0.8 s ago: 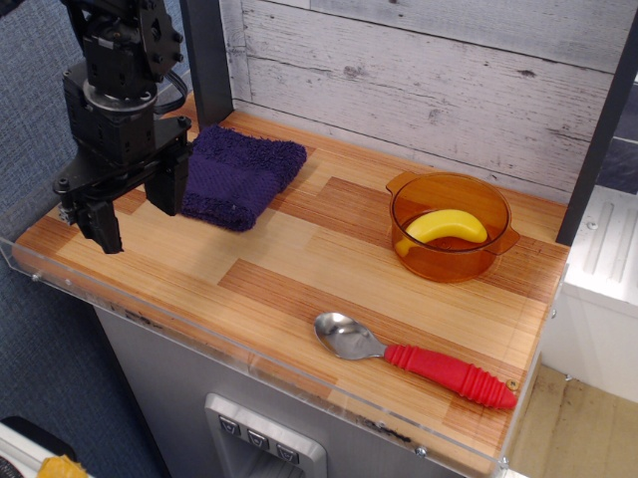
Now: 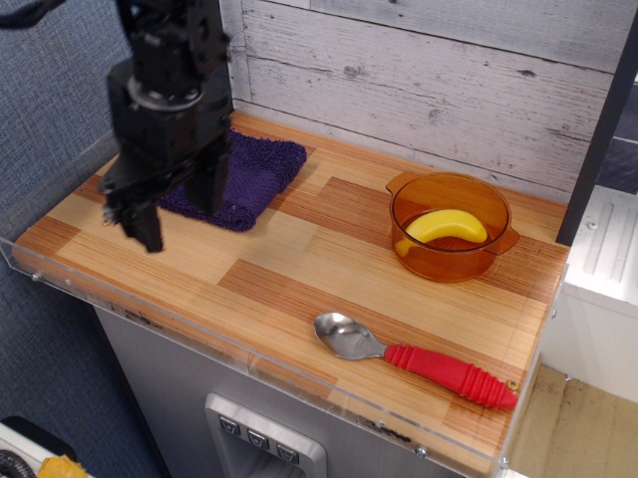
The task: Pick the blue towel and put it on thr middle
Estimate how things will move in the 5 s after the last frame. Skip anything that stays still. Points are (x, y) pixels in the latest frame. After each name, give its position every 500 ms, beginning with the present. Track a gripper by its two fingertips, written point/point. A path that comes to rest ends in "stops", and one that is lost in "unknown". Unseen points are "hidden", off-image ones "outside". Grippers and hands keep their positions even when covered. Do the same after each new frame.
dark blue folded towel: (228, 177) (228, 177) (228, 177) (227, 178) (226, 180) (228, 189) (238, 200) (241, 222) (241, 239) (243, 256) (243, 265)
black robot gripper: (154, 250)/(210, 212) (184, 224)/(236, 189) (215, 198)/(261, 166) (225, 190)/(268, 159) (221, 194)/(264, 163) (218, 205)/(269, 176) (219, 213)/(283, 196) (218, 234)/(283, 230) (215, 247)/(276, 257) (217, 260)/(274, 280) (216, 264)/(271, 286)

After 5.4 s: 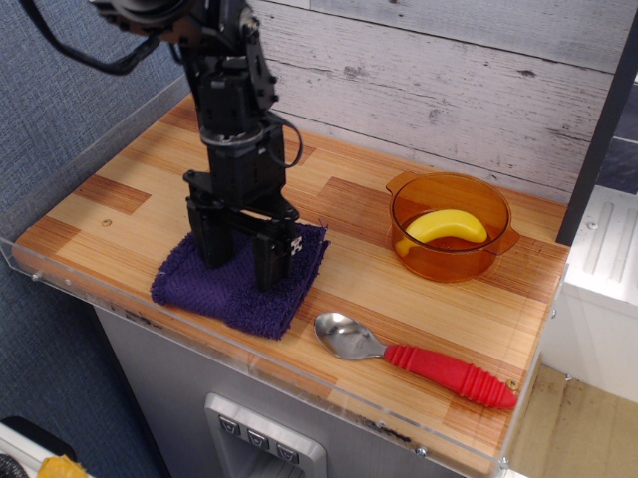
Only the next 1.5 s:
black robot gripper: (214, 266)/(267, 289) (229, 218)/(292, 244) (290, 190)/(360, 217) (351, 161)/(429, 189)

